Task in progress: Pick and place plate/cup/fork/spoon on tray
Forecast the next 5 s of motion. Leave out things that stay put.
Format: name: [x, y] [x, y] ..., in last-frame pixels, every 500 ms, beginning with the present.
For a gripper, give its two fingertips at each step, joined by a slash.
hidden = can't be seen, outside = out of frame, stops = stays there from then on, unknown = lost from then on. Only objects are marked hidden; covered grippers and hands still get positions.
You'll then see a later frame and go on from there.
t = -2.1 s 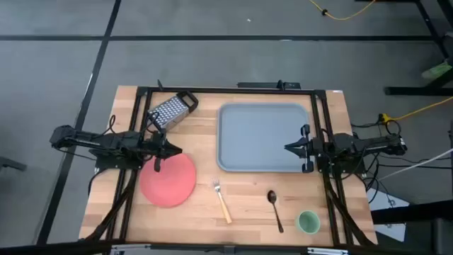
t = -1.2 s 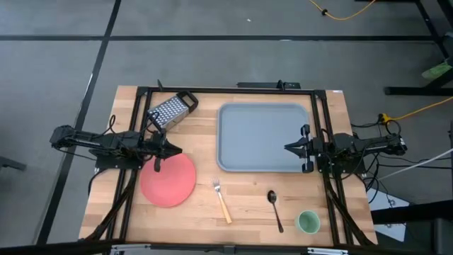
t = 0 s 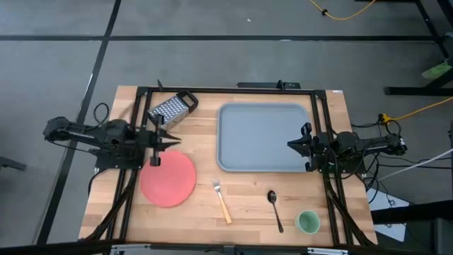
red plate: [168, 178] [168, 178] [168, 178] [168, 178] [168, 178] [168, 178] [168, 178] [168, 178] [167, 176] [165, 170] [187, 173]
robot's left gripper: [182, 140]/[182, 142] [184, 178]/[183, 179] [178, 195]/[177, 196] [174, 185]/[173, 191] [175, 208]/[175, 214] [192, 220]/[192, 227] [182, 199]/[184, 204] [180, 197]/[182, 202] [178, 196]/[180, 201] [176, 194]/[176, 195] [193, 192]/[193, 192]
robot's right gripper: [288, 144]/[288, 143] [288, 144]/[288, 143] [288, 145]/[287, 143] [288, 145]/[287, 143] [285, 148]/[284, 146] [285, 150]/[285, 149] [286, 156]/[285, 155] stops

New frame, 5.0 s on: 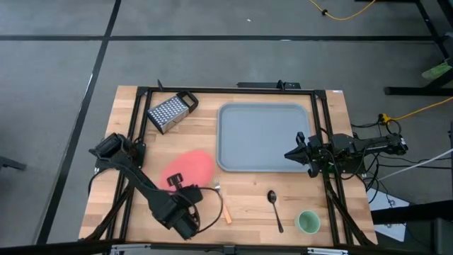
red plate: [187, 173] [221, 151] [248, 138] [262, 133] stops
robot's left gripper: [193, 192]/[193, 192] [219, 164]/[219, 164] [245, 158]/[245, 158] [254, 148]/[253, 149] [256, 150]/[255, 152] [219, 158]/[219, 160] [193, 160]/[193, 163] [194, 158]/[195, 160] [196, 162]/[197, 164] [194, 171]/[194, 174] [193, 169]/[194, 172]
robot's right gripper: [285, 157]/[285, 155] [285, 157]/[285, 155] [289, 155]/[288, 153] [292, 154]/[291, 153] [292, 156]/[291, 155] [299, 152]/[298, 151] [318, 169]/[316, 167] [294, 187]/[294, 185] [288, 192]/[288, 191] [294, 203]/[294, 198] [301, 211]/[301, 206]

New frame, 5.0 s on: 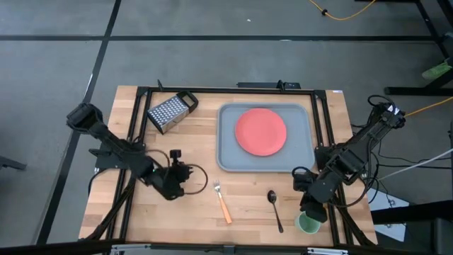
fork with wooden handle: [222, 201] [222, 201] [222, 201] [222, 201] [222, 201] [222, 201] [222, 201] [222, 201] [233, 199] [256, 195] [257, 193]
robot's left gripper: [193, 169]/[194, 172] [199, 167]/[199, 170] [197, 172]/[197, 174] [203, 186]/[203, 187] [207, 194]/[207, 194] [208, 199]/[208, 199] [213, 202]/[213, 202] [219, 202]/[219, 202] [222, 199]/[222, 199] [237, 200]/[237, 200] [197, 180]/[197, 180]
robot's right gripper: [301, 211]/[301, 206] [289, 219]/[288, 214] [288, 230]/[285, 225] [289, 223]/[287, 219] [303, 204]/[302, 200] [304, 190]/[305, 185] stops

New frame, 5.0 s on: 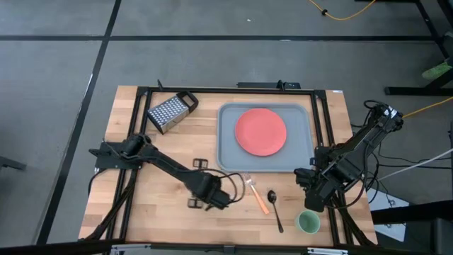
robot's left gripper: [197, 180]/[197, 180] [185, 161]/[185, 161] [188, 150]/[188, 150] [183, 148]/[183, 148] stops
robot's right gripper: [304, 190]/[305, 186] [304, 191]/[305, 187] [306, 195]/[307, 191] [305, 194]/[306, 190] [306, 196]/[307, 192] [299, 196]/[300, 192] [306, 228]/[304, 220] [309, 237]/[308, 228] [308, 243]/[303, 233] [306, 242]/[301, 232] [309, 218]/[306, 209]

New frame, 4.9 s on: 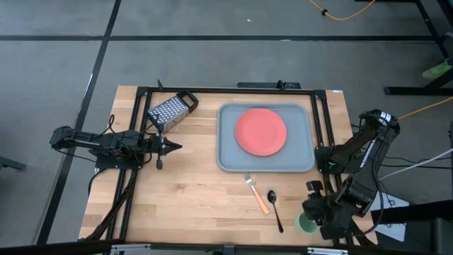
green cup: [307, 222] [307, 222] hidden hidden [272, 141] [281, 133] [289, 125] [298, 118] [300, 116] stops
robot's right gripper: [309, 218]/[306, 209] [308, 216]/[306, 207] [306, 216]/[304, 208] [309, 205]/[309, 205] [280, 133]/[280, 132] [298, 101]/[298, 101] [302, 109]/[302, 109] [302, 118]/[302, 118] [304, 116]/[306, 115] [307, 105]/[309, 105] [304, 126]/[306, 125]

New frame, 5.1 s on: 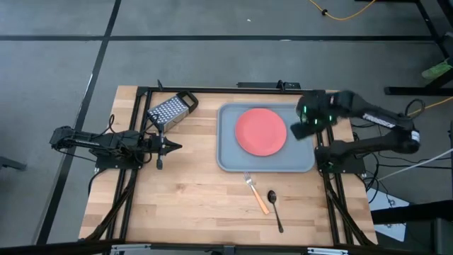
robot's right gripper: [303, 134]/[305, 134] [269, 187]/[270, 186] [254, 205]/[255, 203] [259, 205]/[260, 203] [255, 199]/[257, 198] [257, 203]/[259, 200] [246, 205]/[250, 202] [256, 193]/[261, 191] [255, 196]/[260, 193] stops

